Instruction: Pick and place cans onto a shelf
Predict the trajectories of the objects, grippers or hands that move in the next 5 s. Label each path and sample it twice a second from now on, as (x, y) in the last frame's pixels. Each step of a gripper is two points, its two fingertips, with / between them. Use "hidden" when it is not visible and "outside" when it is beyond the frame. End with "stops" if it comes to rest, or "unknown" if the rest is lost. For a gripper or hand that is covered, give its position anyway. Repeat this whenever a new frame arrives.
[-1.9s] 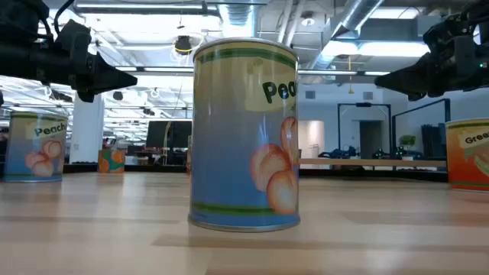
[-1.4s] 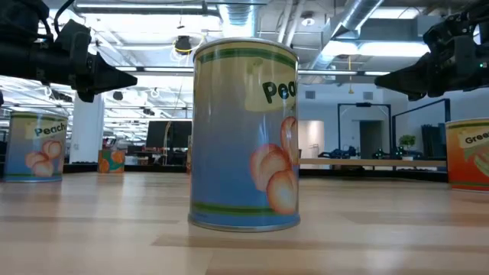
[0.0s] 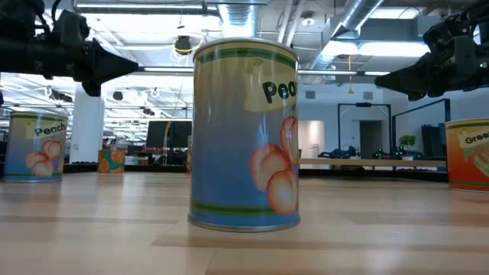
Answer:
red and yellow can: (201, 155) (201, 155) (201, 155) (201, 155) (201, 155) (196, 154) hidden (269, 35) (282, 73) (296, 112) (300, 127)
robot's left gripper: (138, 67)/(138, 67) (163, 55)/(163, 55) (199, 95)/(199, 95) (206, 127)/(208, 129) (203, 138)/(204, 140) (198, 132)/(198, 132) (228, 35)/(228, 35) (265, 14)/(265, 14) (306, 62)/(306, 62) (297, 96)/(297, 96) (300, 103)/(300, 103)

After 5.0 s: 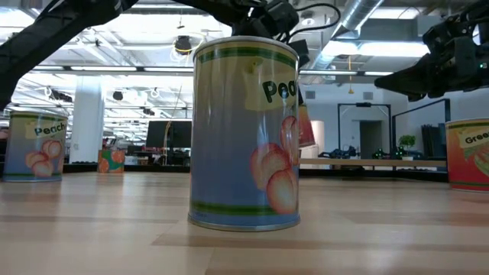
red and yellow can: (300, 127) (297, 128) (294, 132) (291, 135) stops
robot's left gripper: (300, 103)/(300, 103) (298, 105)/(298, 105) (294, 108)/(294, 108) (295, 124)/(295, 124) (299, 115)/(299, 115) (297, 113)/(298, 113) (289, 73)/(290, 73) (276, 52)/(276, 52) (212, 50)/(212, 50) (194, 64)/(194, 64) (187, 76)/(187, 76)
robot's right gripper: (376, 85)/(375, 86) (376, 85)/(375, 86) (376, 85)/(375, 86) (376, 85)/(375, 86) (376, 85)/(375, 86) (376, 85)/(375, 86) (376, 85)/(375, 86) (376, 85)/(375, 86) (376, 85)/(375, 86) (376, 85)/(375, 86) (375, 73)/(374, 74)

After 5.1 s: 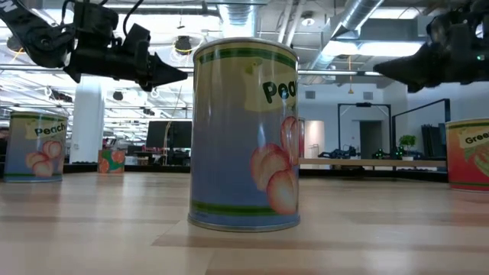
robot's right gripper: (373, 66)/(373, 67) (350, 57)/(350, 57) (306, 89)/(307, 89) (296, 106)/(295, 105) (292, 135)/(292, 135) (287, 138)/(287, 138) (289, 134)/(289, 134) (294, 104)/(294, 104) (288, 58)/(287, 58) (295, 0)/(278, 18) (295, 43)/(274, 54)

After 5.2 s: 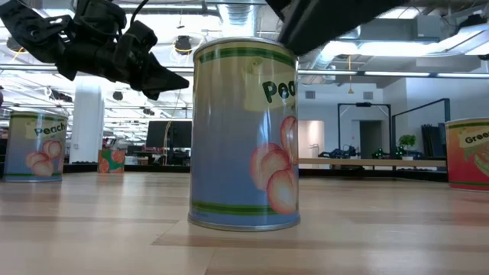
blue peach can: (244, 135) (251, 121) (285, 83) (317, 102) (317, 134) (313, 140) (315, 140) stops
robot's right gripper: (297, 60)/(282, 65) (275, 84)/(273, 84) (299, 27)/(299, 27) (318, 84)/(318, 84) (316, 120)/(316, 120) (312, 122)/(312, 122) (315, 119)/(315, 119) (315, 119)/(315, 118) (315, 119)/(315, 118) (313, 116)/(313, 115) (307, 75)/(307, 75)

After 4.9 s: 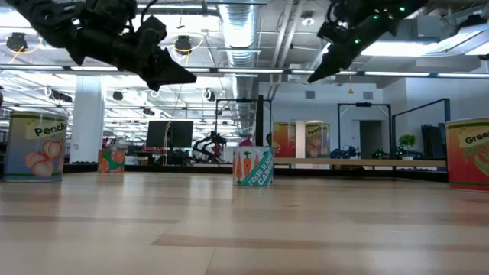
mandarin oranges can: (112, 161) (112, 161) (112, 161) (112, 161) (118, 158) (148, 142) (192, 123) (229, 112) (242, 140) (254, 167) (254, 167)
robot's left gripper: (195, 81)/(195, 81) (143, 117)/(143, 117) (124, 132)/(128, 133) (116, 149)/(121, 153) (124, 156)/(124, 156) (151, 121)/(151, 121) (173, 52)/(173, 52) (231, 96)/(230, 96) (247, 138)/(247, 138) (239, 96)/(232, 93) (185, 28)/(183, 26)
robot's right gripper: (308, 78)/(308, 78) (314, 58)/(314, 58) (313, 48)/(313, 48) (311, 52)/(310, 52) (310, 45)/(310, 45) (310, 41)/(310, 41) (321, 14)/(321, 14) (316, 11)/(315, 11) (307, 28)/(307, 28) (309, 33)/(309, 33) (290, 76)/(290, 76)

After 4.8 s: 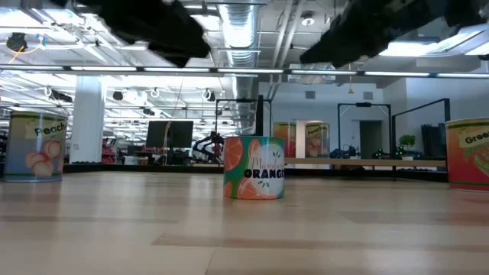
mandarin oranges can: (254, 167) (254, 167) (255, 167) (281, 151) (320, 134) (347, 136) (345, 146) (347, 148) stops
robot's left gripper: (208, 50)/(203, 46) (166, 36)/(165, 35) (163, 60)/(163, 59) (168, 63)/(168, 63) (178, 71)/(178, 71) (186, 81)/(186, 81) (187, 83)/(187, 82) (187, 83)/(187, 82) (186, 82)/(186, 81) (185, 88)/(185, 88) (185, 89)/(185, 88)
robot's right gripper: (303, 60)/(302, 60) (274, 94)/(270, 96) (274, 142)/(264, 139) (286, 143)/(286, 143) (328, 94)/(328, 94) (341, 124)/(341, 124) (341, 141)/(341, 141) (344, 141)/(344, 141) stops

